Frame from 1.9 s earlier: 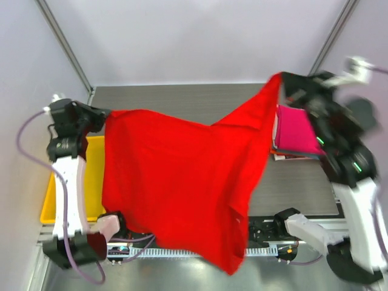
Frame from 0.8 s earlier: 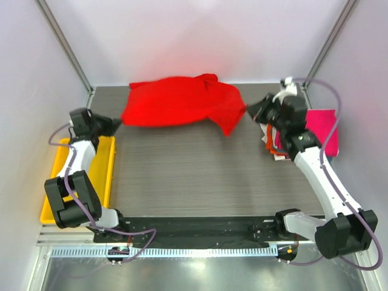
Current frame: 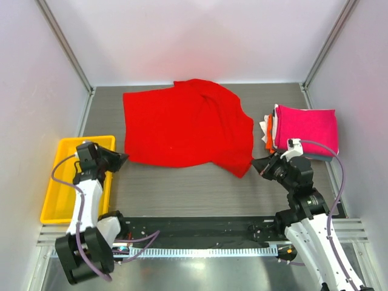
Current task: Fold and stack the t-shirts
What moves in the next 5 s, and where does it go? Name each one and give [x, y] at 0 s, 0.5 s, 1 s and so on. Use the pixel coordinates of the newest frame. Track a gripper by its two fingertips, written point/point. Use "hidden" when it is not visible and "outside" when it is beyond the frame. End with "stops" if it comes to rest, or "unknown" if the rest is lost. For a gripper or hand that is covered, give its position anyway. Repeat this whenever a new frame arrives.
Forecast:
red t-shirt: [190, 127] [189, 125] [188, 124] [186, 124] [186, 121] stops
robot's left gripper: [127, 155]/[127, 155] [127, 164]/[127, 164] [125, 159]/[125, 159] [124, 155]/[124, 155] [122, 150]/[122, 150] [123, 150]/[123, 150] [121, 144]/[121, 144] stops
robot's right gripper: [252, 161]/[252, 161] [254, 160]/[254, 160] [248, 129]/[248, 129] [240, 109]/[240, 109] [233, 95]/[233, 95] [230, 87]/[230, 87] [229, 84]/[229, 84] [229, 85]/[229, 85] [229, 85]/[229, 85] [234, 86]/[234, 86] [236, 86]/[236, 86]

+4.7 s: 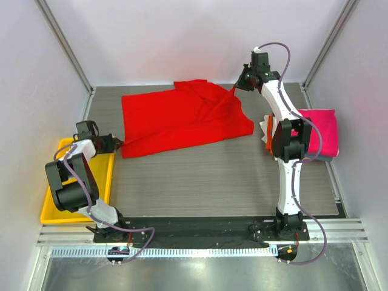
red t-shirt: [185, 118] [185, 118] [185, 118] [185, 118] [185, 118] [185, 118] [187, 122] [193, 127] stops
robot's left gripper: [122, 143]/[122, 143] [121, 140]/[121, 140] [120, 138]/[119, 127] [126, 148]/[126, 137] [131, 161]/[132, 152] [131, 161]/[131, 152] [131, 164]/[132, 156] [128, 163]/[128, 156] [129, 157]/[129, 151] [132, 158]/[133, 152] [130, 155]/[130, 155]
robot's right gripper: [235, 86]/[235, 86] [236, 86]/[236, 86] [229, 87]/[241, 93] [241, 126]/[251, 133] [238, 135]/[245, 142] [246, 131]/[248, 133] [252, 144]/[252, 144] [256, 160]/[256, 160] stops

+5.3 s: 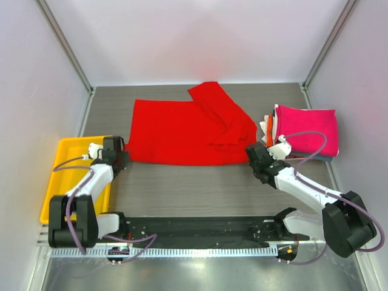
red t-shirt: [192, 130] [190, 135] [189, 136] [191, 141] [191, 145] stops
robot's left gripper: [126, 157]/[126, 157] [125, 168]/[125, 168] [121, 166]/[121, 166] [120, 168]/[120, 168] [113, 177]/[119, 166] [125, 156]/[135, 147] [166, 133]/[175, 128] [193, 129]/[199, 127] [205, 133]/[210, 131] [208, 137]/[213, 135] [210, 139]/[213, 138]
robot's right gripper: [256, 160]/[256, 160] [250, 152]/[250, 152] [256, 164]/[256, 164] [262, 175]/[262, 176] [259, 167]/[267, 173] [243, 147]/[250, 150] [242, 139]/[247, 141] [241, 141]/[246, 143] [242, 138]/[245, 139] stops

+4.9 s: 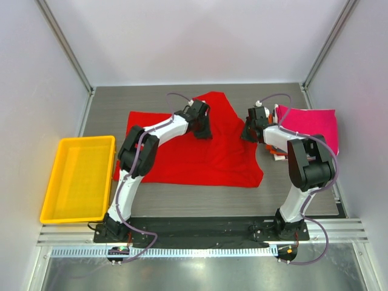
robot's left gripper: [209, 138]/[213, 138] [213, 139]/[214, 139] [213, 138]/[213, 138] [210, 135]/[210, 135] [203, 139]/[203, 139] [202, 132]/[202, 132] [202, 128]/[202, 128] [198, 130]/[208, 127] [179, 130]/[192, 128] [147, 154]/[157, 150] [140, 166]/[148, 160]
robot's right gripper: [241, 137]/[244, 138] [241, 136]/[243, 137] [242, 137]/[242, 137] [240, 132]/[240, 132] [235, 125]/[235, 126] [235, 122]/[235, 122] [234, 119]/[234, 119] [231, 120]/[241, 124] [237, 150]/[237, 150] [243, 174]/[243, 174] [258, 185]/[258, 185]

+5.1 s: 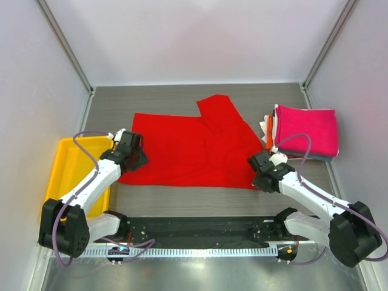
robot's left gripper: [140, 165]/[146, 160] [132, 163]/[137, 159] [134, 130]/[140, 124] [133, 127]/[141, 118] [128, 119]/[135, 110] [134, 116]/[140, 109] [136, 116]/[140, 112] [137, 115]/[137, 115] [136, 115]/[136, 115] [134, 112]/[134, 112] [132, 114]/[132, 114]
robot's right gripper: [259, 186]/[259, 186] [251, 165]/[254, 167] [237, 111]/[248, 115] [225, 96]/[236, 101] [221, 92]/[230, 98] [222, 96]/[224, 98] [224, 99]/[224, 99] [225, 99]/[226, 99] [228, 97]/[228, 97] [231, 96]/[231, 96] [237, 95]/[237, 95]

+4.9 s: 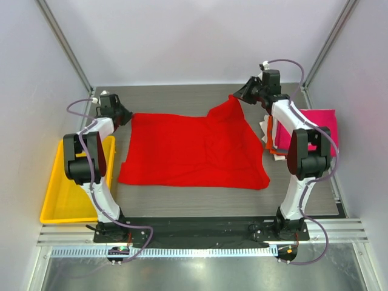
red t-shirt: [195, 149] [195, 150] [195, 156] [195, 160] stops
robot's left gripper: [132, 115]/[132, 115] [130, 117]/[130, 117] [125, 125]/[125, 125] [125, 129]/[125, 129] [126, 136]/[126, 136] [126, 147]/[126, 146] [121, 149]/[125, 143] [161, 138]/[166, 134] [177, 144]/[181, 142] [157, 153]/[161, 150] [157, 150]/[161, 148]
robot's right gripper: [235, 95]/[235, 96] [242, 106]/[242, 106] [246, 120]/[246, 120] [249, 138]/[249, 138] [250, 152]/[250, 152] [249, 163]/[250, 164] [245, 161]/[254, 167] [234, 151]/[244, 153] [232, 154]/[241, 156] [232, 158]/[232, 158] [219, 170]/[219, 170]

